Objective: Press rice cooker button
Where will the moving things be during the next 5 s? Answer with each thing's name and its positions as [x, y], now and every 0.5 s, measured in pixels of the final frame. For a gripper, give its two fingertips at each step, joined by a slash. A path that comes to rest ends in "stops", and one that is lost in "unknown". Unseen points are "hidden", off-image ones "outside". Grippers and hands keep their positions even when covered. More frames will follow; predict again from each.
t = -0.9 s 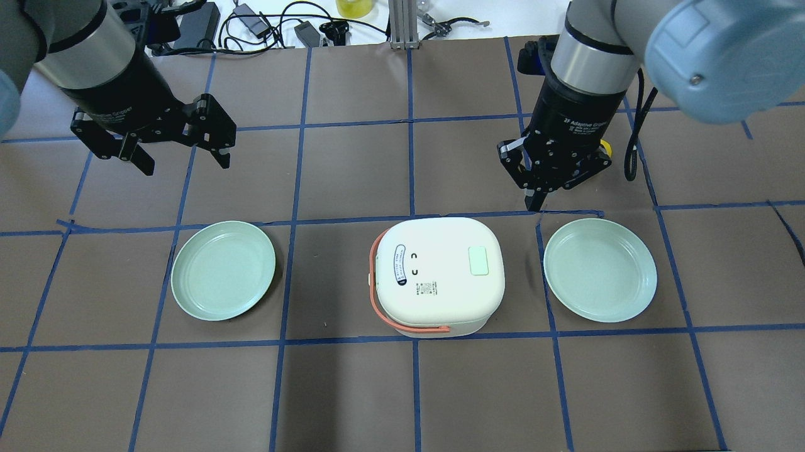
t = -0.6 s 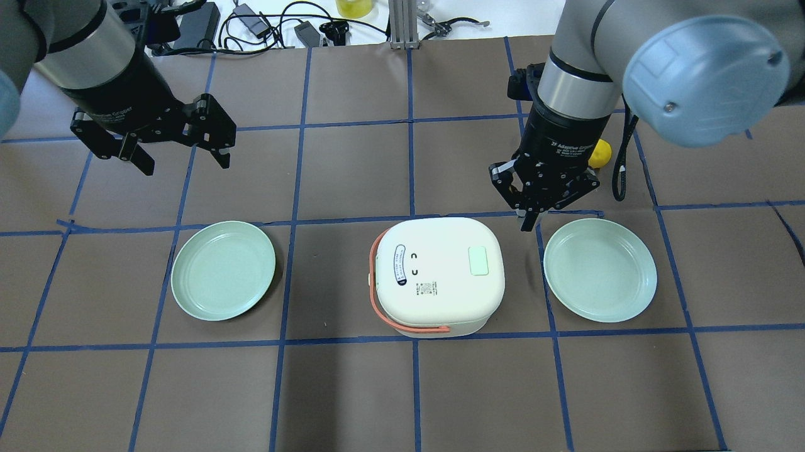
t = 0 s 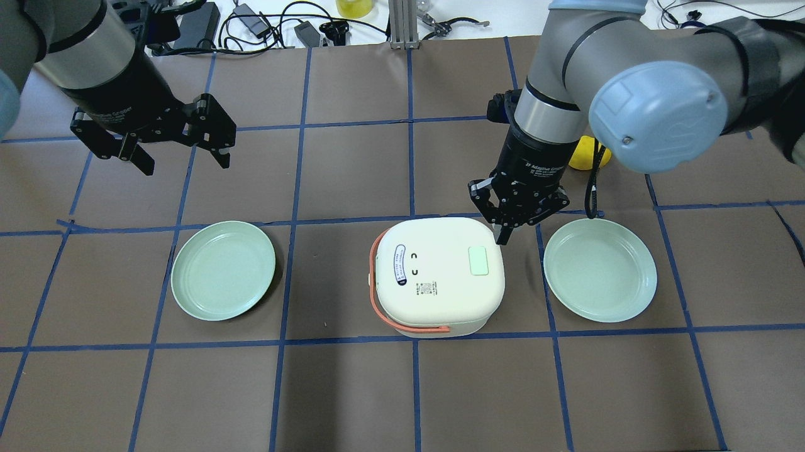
white rice cooker lid: [440, 271] [440, 271] [440, 271] [441, 270] [441, 266] [429, 261] [399, 254] [382, 250] stops
robot's right gripper: [500, 240]/[500, 240] [488, 246]/[488, 246] [485, 255]/[485, 255] [484, 259]/[484, 259] [484, 253]/[484, 253] [498, 222]/[498, 222] [533, 164]/[533, 164] [579, 122]/[585, 122] [585, 109]/[647, 108] [576, 111]/[649, 109] [575, 119]/[647, 117]

